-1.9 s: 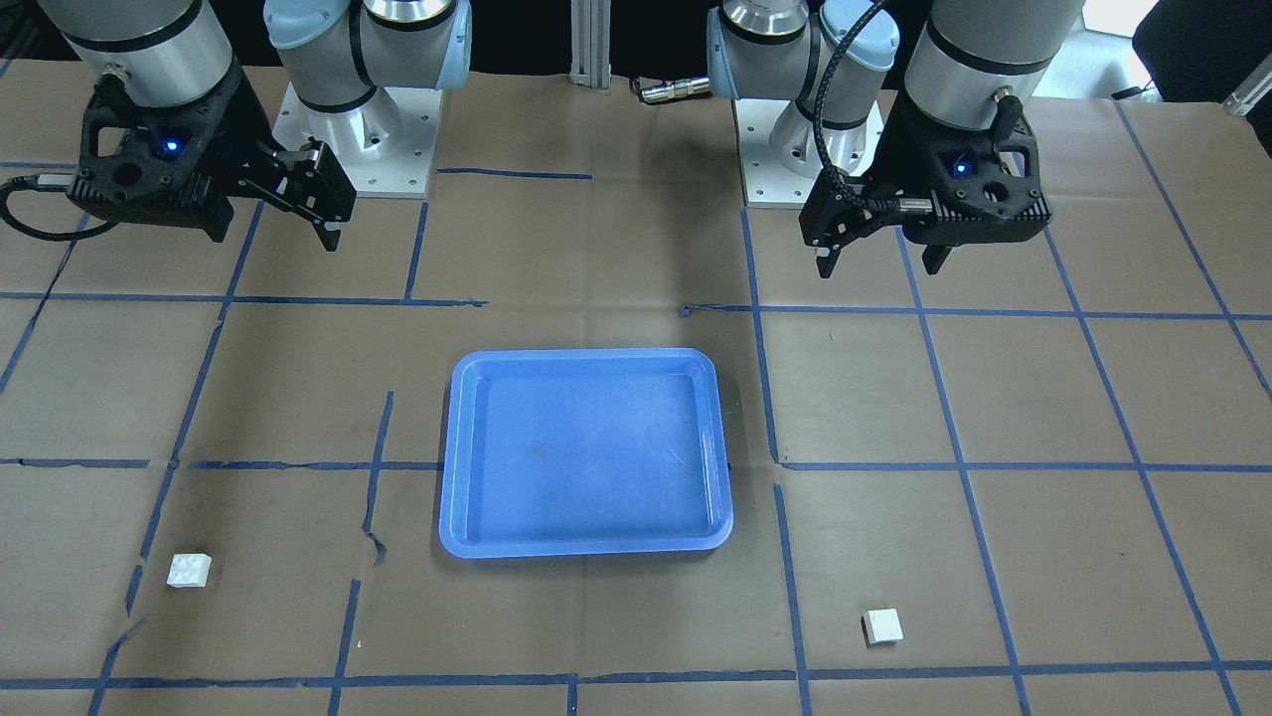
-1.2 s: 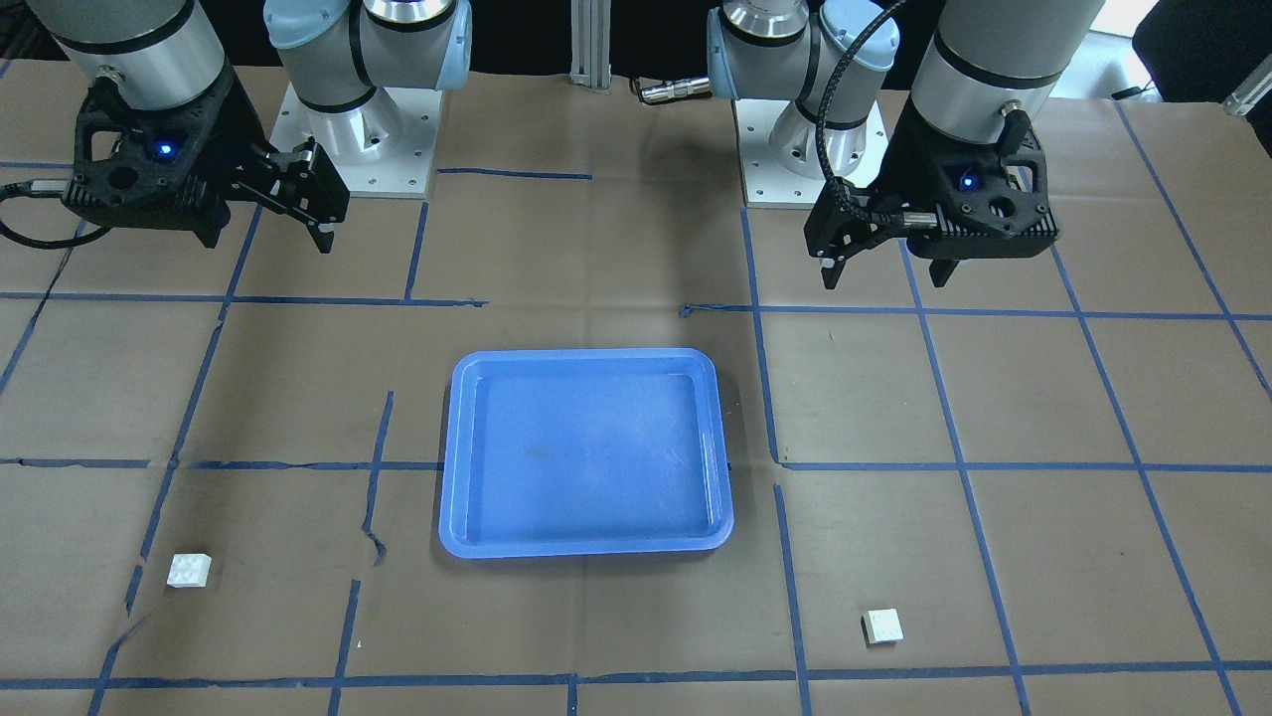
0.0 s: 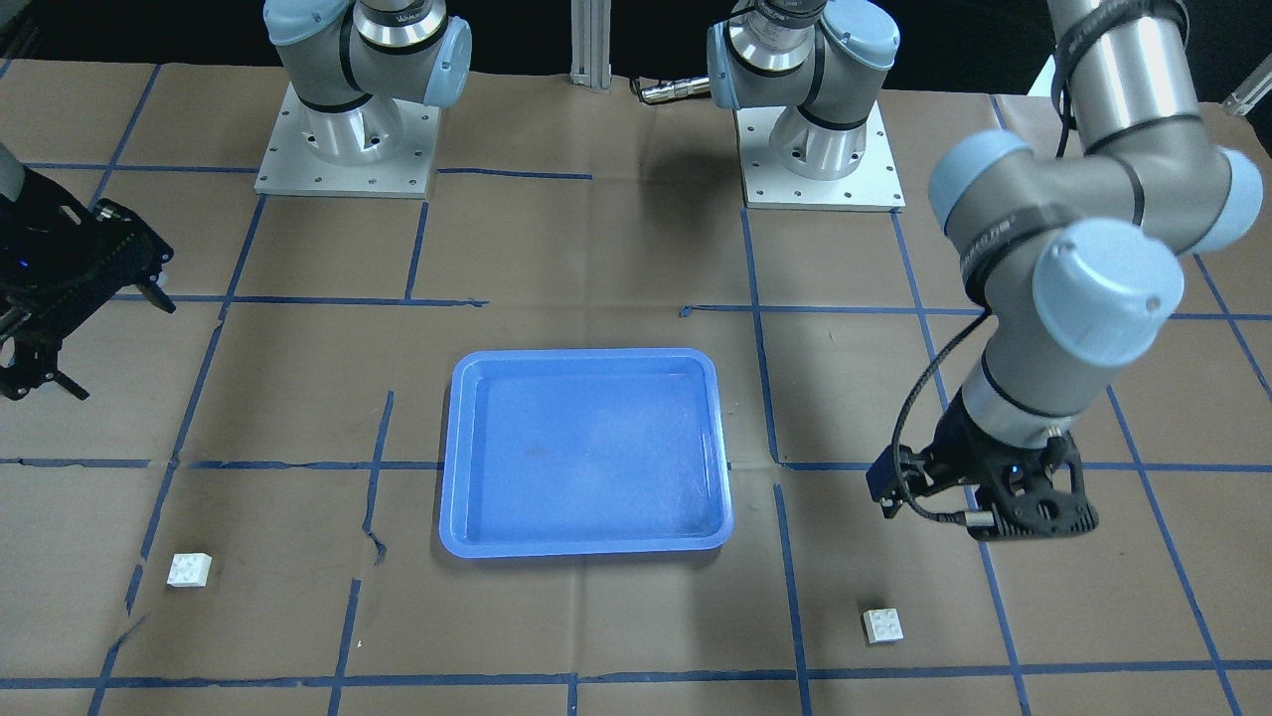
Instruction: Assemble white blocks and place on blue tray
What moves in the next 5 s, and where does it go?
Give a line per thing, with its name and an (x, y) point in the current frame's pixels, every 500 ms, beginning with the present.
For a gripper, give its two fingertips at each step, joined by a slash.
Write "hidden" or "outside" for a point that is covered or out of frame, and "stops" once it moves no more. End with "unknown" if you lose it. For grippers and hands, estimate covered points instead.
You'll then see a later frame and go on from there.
white block: (189, 571) (189, 571) (189, 571) (189, 571) (189, 571) (189, 571) (187, 569) (183, 562) (203, 541) (240, 510) (276, 479)
white block: (882, 626) (882, 626) (882, 626) (878, 623) (862, 611) (846, 599) (799, 569) (669, 490) (616, 455) stops
robot's left gripper: (980, 561)/(893, 563) (968, 624)/(888, 580) (954, 673)/(907, 593) (914, 686)/(885, 605) (892, 666)/(876, 608) (887, 648)/(879, 617) (778, 574)/(772, 543) (626, 484)/(624, 457) (617, 459)/(616, 432) (619, 465)/(616, 408) (673, 364)/(655, 288)
robot's right gripper: (124, 346)/(59, 435) (65, 445)/(18, 544) (93, 503)/(62, 592) (159, 515)/(140, 596) (179, 520)/(162, 599) (189, 522)/(174, 599) (196, 533)/(185, 584) (189, 546)/(183, 575) (166, 547)/(158, 578) (176, 509)/(168, 541) (265, 464)/(258, 495)

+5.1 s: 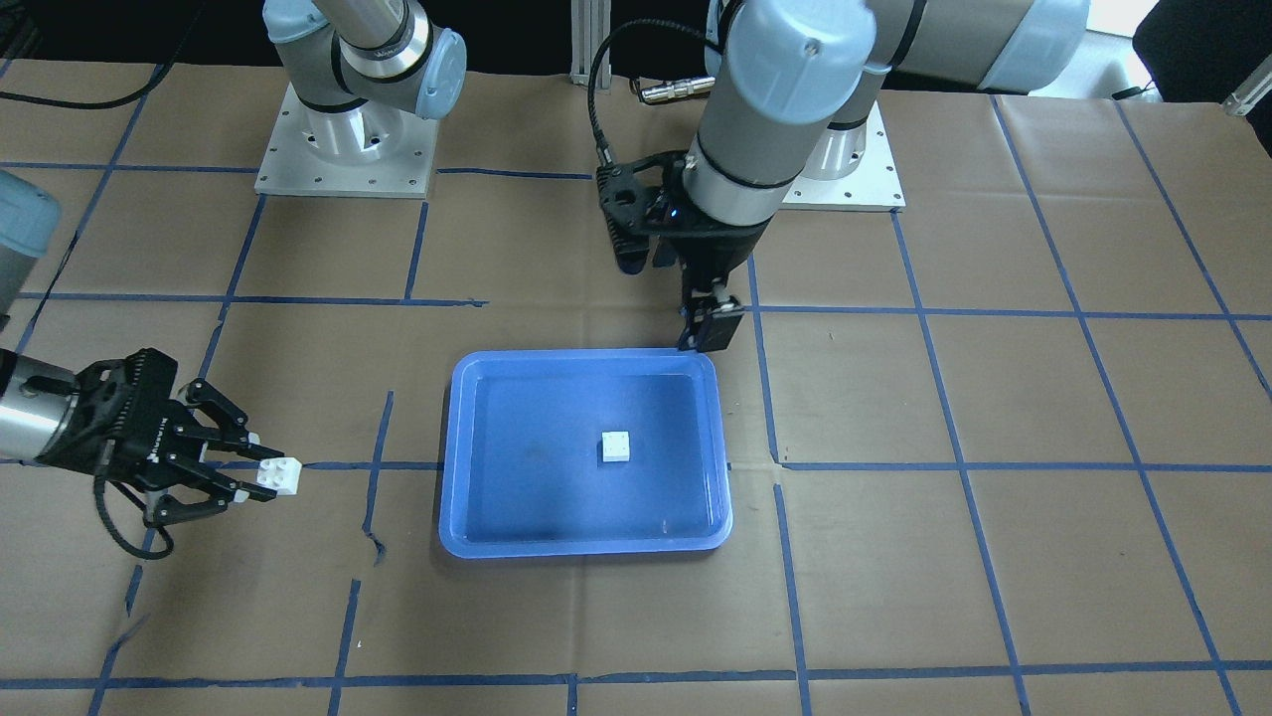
white block: (280, 475) (401, 474) (522, 473) (543, 464) (561, 455) (579, 446) stops
robot's left gripper: (686, 347)/(664, 271) (840, 270)/(766, 212) (926, 267)/(830, 248) (930, 262)/(836, 262) (929, 262)/(835, 262) (933, 260)/(838, 260) stops
robot's right gripper: (277, 463)/(271, 495) (397, 463)/(391, 494) (524, 459)/(520, 487) (579, 444)/(577, 470) (579, 433)/(578, 457) stops

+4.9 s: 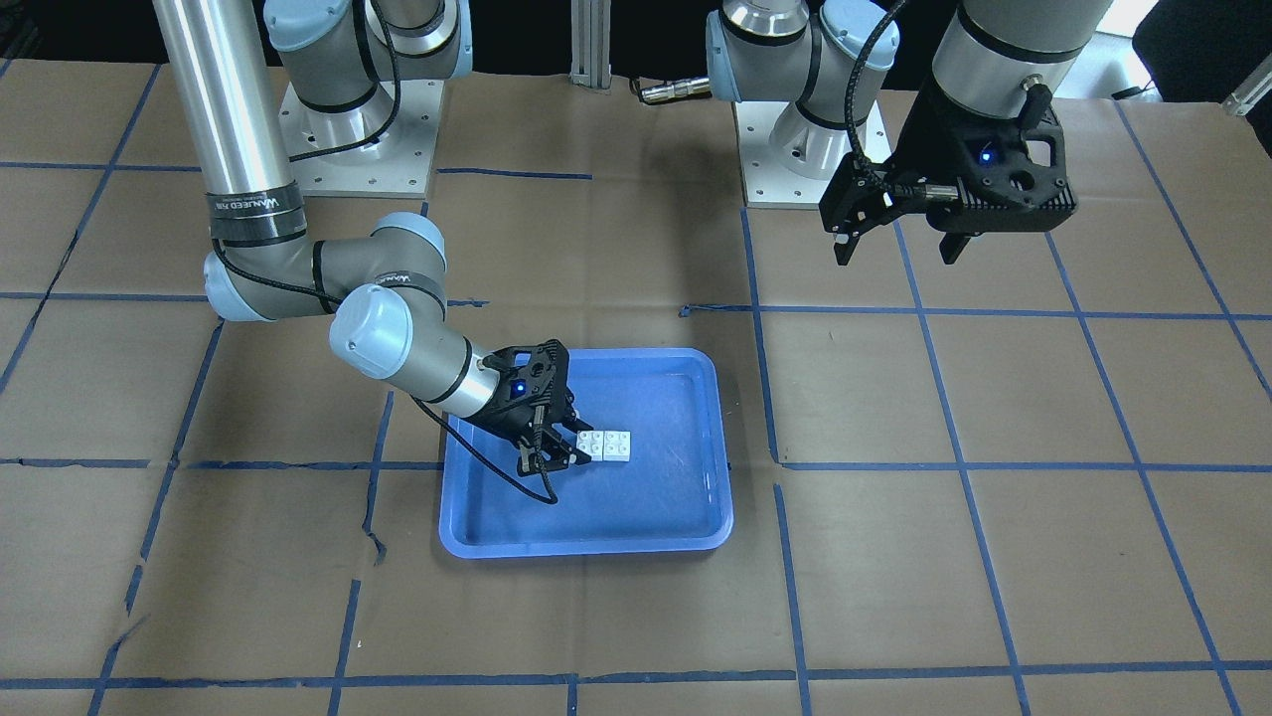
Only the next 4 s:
robot's right gripper: (590, 433)/(588, 457) (589, 430)/(587, 459) (589, 429)/(586, 463) (579, 417)/(568, 484) (499, 407)/(471, 482) (376, 398)/(317, 470) (288, 359)/(188, 389) (322, 279)/(218, 274) (339, 261)/(232, 253)

